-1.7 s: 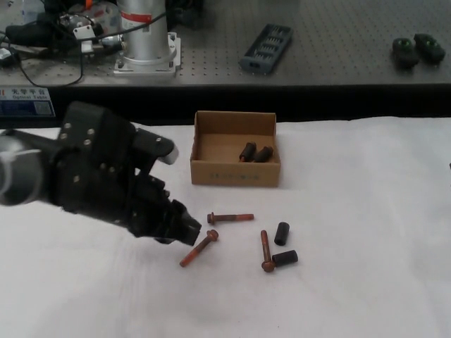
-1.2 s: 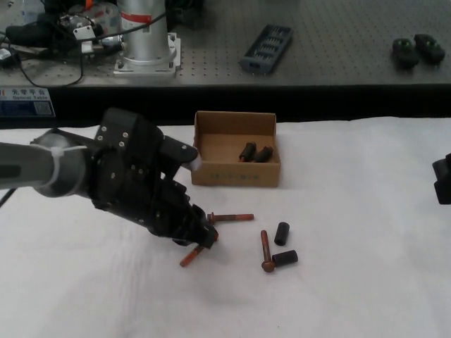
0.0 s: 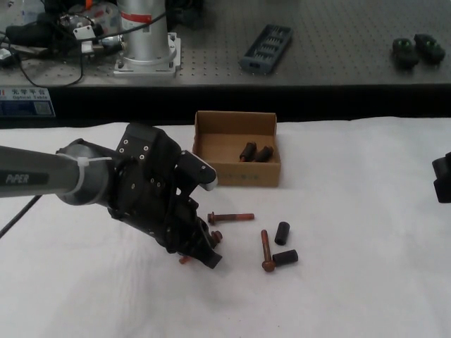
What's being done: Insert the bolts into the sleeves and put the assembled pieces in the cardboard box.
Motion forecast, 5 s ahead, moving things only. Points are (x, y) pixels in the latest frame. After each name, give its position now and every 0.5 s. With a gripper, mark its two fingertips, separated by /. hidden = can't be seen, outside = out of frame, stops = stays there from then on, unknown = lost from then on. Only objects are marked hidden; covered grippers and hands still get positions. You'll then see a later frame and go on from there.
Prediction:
rusty bolt: (202, 246) (205, 212) (208, 177) (205, 132) (200, 85) (198, 73) (197, 70) (195, 75) (193, 79) (195, 77) (198, 74)
black sleeve: (443, 174) (407, 171) (371, 168) (299, 183) (218, 202) (193, 174) (187, 149) (187, 141) (188, 136) (195, 134) (207, 129)
robot's left gripper: (217, 242)/(220, 246) (221, 251)/(225, 254) (225, 164)/(228, 167) (217, 159)/(219, 162) (204, 58)/(208, 58) (201, 53)/(205, 52) (200, 51)/(204, 51) (198, 59)/(201, 58) stops
robot's right gripper: outside (439, 192)/(447, 191) (377, 180)/(382, 180) (265, 218)/(269, 215) (208, 227)/(213, 224) (191, 180)/(196, 177) (185, 160)/(191, 158) (187, 155)/(192, 153) (187, 150)/(193, 148) (199, 143)/(205, 141) (218, 133)/(224, 132)

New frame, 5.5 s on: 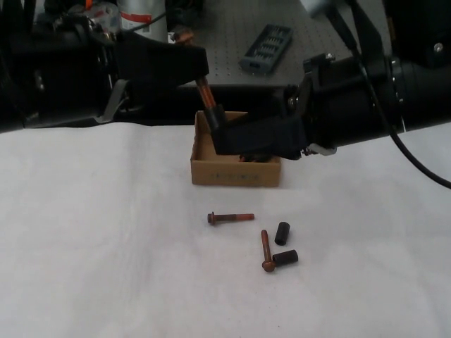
rusty bolt: (198, 72) (207, 101) (213, 114) (222, 129) (228, 123) (245, 115) (237, 132) (229, 149) (227, 156) stops
black sleeve: (218, 125) (216, 125) (217, 124) (219, 121) (224, 112) (242, 107) (235, 127) (228, 147) (227, 154) stops
robot's left gripper: (195, 58)/(199, 57) (199, 85)/(203, 83) (202, 88)/(206, 87) (200, 109)/(217, 101) (188, 111)/(207, 103) (25, 152)/(54, 141) outside/(2, 128) outside/(2, 130) outside/(2, 131) outside/(2, 131) outside/(8, 187)
robot's right gripper: (221, 132)/(225, 130) (219, 135)/(223, 131) (219, 136)/(222, 132) (218, 129)/(221, 124) (227, 122)/(232, 118) (245, 109)/(250, 109) (216, 106)/(221, 107) (225, 138)/(233, 140) (226, 132)/(241, 136) (289, 129)/(310, 125) (273, 154)/(297, 144)

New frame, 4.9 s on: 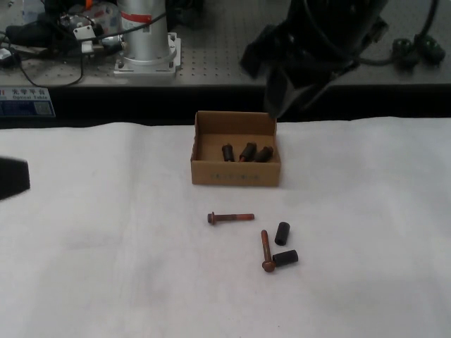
robot's left gripper: outside/(7, 178) outside/(8, 226) outside/(29, 240) (3, 237)/(37, 247) (4, 224)/(38, 238) (5, 214)/(39, 228) (5, 209)/(39, 224) stops
robot's right gripper: (268, 119)/(292, 111) (345, 273)/(371, 255) (392, 331)/(416, 309) (309, 266)/(311, 232) (302, 258)/(298, 233) (287, 244)/(283, 219) (286, 262)/(281, 238) (286, 278)/(280, 255) (284, 274)/(279, 256) (286, 273)/(281, 256) (289, 273)/(285, 254)

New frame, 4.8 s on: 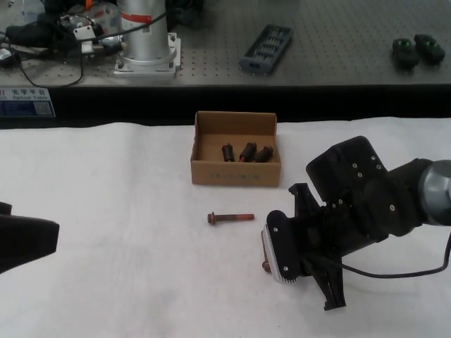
black sleeve: hidden hidden hidden (308, 215) (308, 204) (311, 207) (313, 214) (314, 216) (318, 225) (321, 233) (322, 234)
robot's left gripper: (5, 208)/(39, 225) (6, 206)/(38, 227) (6, 206)/(38, 227) (6, 206)/(38, 227) (59, 207)/(90, 219) (172, 209)/(191, 216) (209, 203)/(229, 212) (196, 210)/(218, 197) (222, 242)/(235, 220) (225, 223)/(234, 204) (231, 211)/(239, 193)
robot's right gripper: (289, 272)/(284, 254) (290, 273)/(286, 259) (289, 266)/(287, 259) (308, 253)/(310, 246) (300, 188)/(305, 183) (302, 203)/(307, 198) (302, 205)/(307, 201) (302, 206)/(307, 201) (308, 218)/(312, 213) (311, 226)/(316, 221) (311, 225)/(316, 221)

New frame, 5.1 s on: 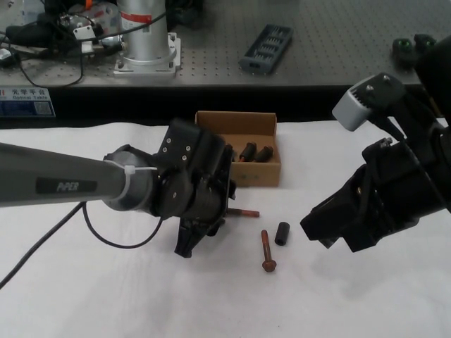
black sleeve: (322, 234) (322, 234) (323, 233) (328, 228) (334, 223) stops
robot's left gripper: (231, 215)/(239, 197) (232, 217)/(239, 199) (235, 215)/(238, 206) (237, 215)/(240, 206) (211, 223)/(212, 223) (196, 219)/(196, 219) (206, 220)/(207, 219) (201, 195)/(214, 176) (224, 202)/(235, 187) (218, 218)/(228, 203) (228, 226)/(236, 211)
robot's right gripper: (311, 225)/(316, 221) (311, 225)/(316, 221) (311, 226)/(316, 221) (311, 226)/(316, 221) (325, 215)/(329, 211) stops

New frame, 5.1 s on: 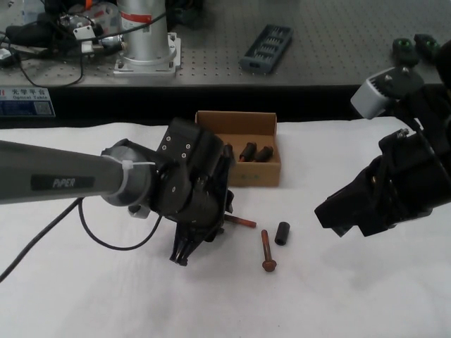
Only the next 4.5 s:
rusty bolt: (232, 219) (233, 219) (233, 218) (220, 208) (197, 180) (193, 152) (183, 124) (174, 97) (171, 91) (168, 87)
black sleeve: (335, 223) (338, 221) (342, 218) (345, 218) (320, 229) (268, 226) (234, 192) (200, 158) (199, 151) (197, 147)
robot's left gripper: (229, 225)/(236, 209) (235, 220)/(240, 206) (236, 219)/(238, 214) (236, 215)/(239, 210) (194, 165)/(199, 162) (189, 130)/(194, 128) (164, 73)/(168, 71) (164, 75)/(169, 72) (163, 71)/(167, 68) (160, 68)/(164, 65)
robot's right gripper: (326, 214)/(331, 210) (326, 215)/(330, 210) (334, 209)/(338, 205) (338, 212)/(343, 209) (321, 222)/(325, 218) (227, 209)/(232, 205) (199, 172)/(204, 170) (191, 143)/(196, 140) (189, 135)/(194, 132) (187, 130)/(192, 127)

